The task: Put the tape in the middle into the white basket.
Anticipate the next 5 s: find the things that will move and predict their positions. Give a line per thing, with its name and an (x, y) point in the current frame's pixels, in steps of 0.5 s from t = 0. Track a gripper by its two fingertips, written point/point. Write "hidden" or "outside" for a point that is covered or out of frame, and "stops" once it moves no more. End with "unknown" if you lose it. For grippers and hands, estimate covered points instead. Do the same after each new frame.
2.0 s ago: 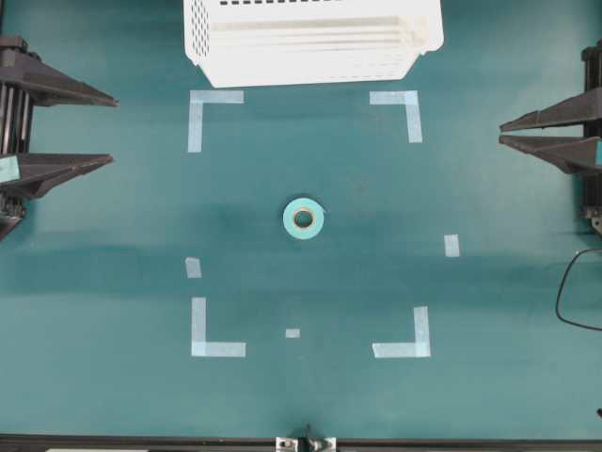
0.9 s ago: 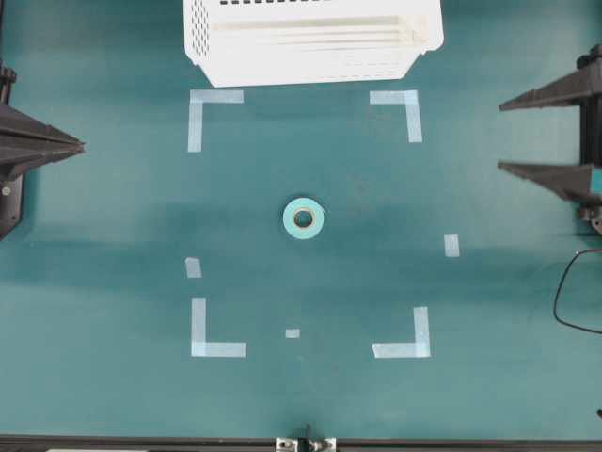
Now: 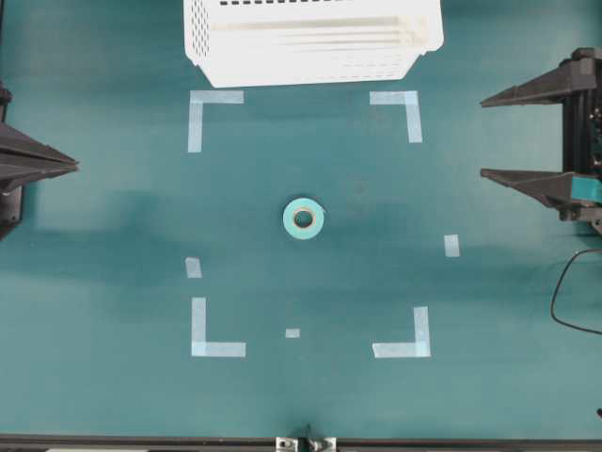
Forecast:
robot's left gripper: (75, 161)/(75, 161) (83, 172)/(83, 172) stops
robot's right gripper: (493, 181)/(489, 97) (461, 182)/(458, 98) (413, 184)/(411, 106) (374, 190)/(374, 117) (357, 196)/(358, 127) (349, 204)/(352, 137) (336, 218)/(337, 153) (328, 229)/(330, 166) (320, 239)/(322, 178) (312, 243)/(313, 183) (306, 245)/(310, 187)

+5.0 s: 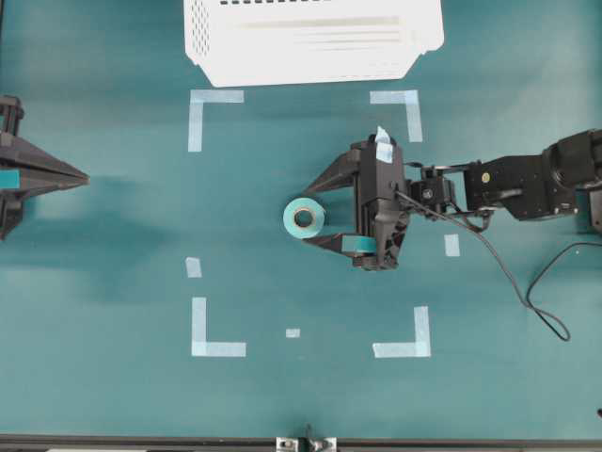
teal tape roll: (304, 218) (304, 218) (304, 218) (304, 218) (304, 218) (305, 218) (308, 218) (306, 213) (307, 205) (312, 183) (315, 120)
robot's right gripper: (306, 245)/(310, 187) (302, 247)/(306, 190) (301, 245)/(306, 190) (299, 245)/(305, 190) (295, 245)/(301, 190) (292, 245)/(298, 190) (298, 236)/(303, 199) (294, 231)/(299, 193) (294, 225)/(298, 184) (297, 209)/(302, 166) (297, 132)/(308, 91)

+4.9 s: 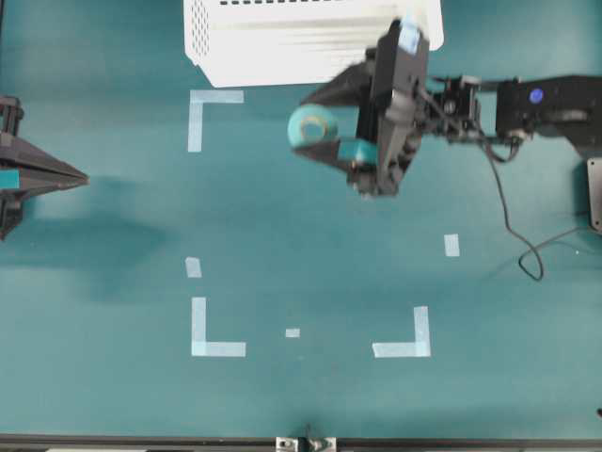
teal tape roll: (313, 128) (324, 79) (336, 29) (340, 7) (336, 23) (331, 40) (329, 46) stops
robot's right gripper: (297, 147)/(307, 105) (310, 57)/(328, 21) (329, 4)/outside (331, 2)/outside (327, 13)/outside (325, 18)/outside (303, 107)/(322, 45) (303, 199)/(308, 131) (320, 206)/(322, 136) (349, 206)/(350, 136) (385, 204)/(385, 134)

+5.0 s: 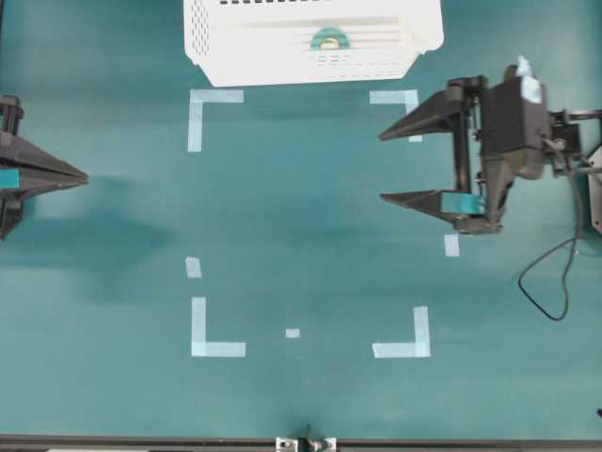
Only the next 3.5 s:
robot's right gripper: (385, 204)/(385, 134) (439, 204)/(437, 133) (502, 202)/(497, 132) (517, 204)/(513, 136) (519, 210)/(515, 142) (523, 213)/(519, 147) (524, 208)/(522, 144) (526, 207)/(523, 142)

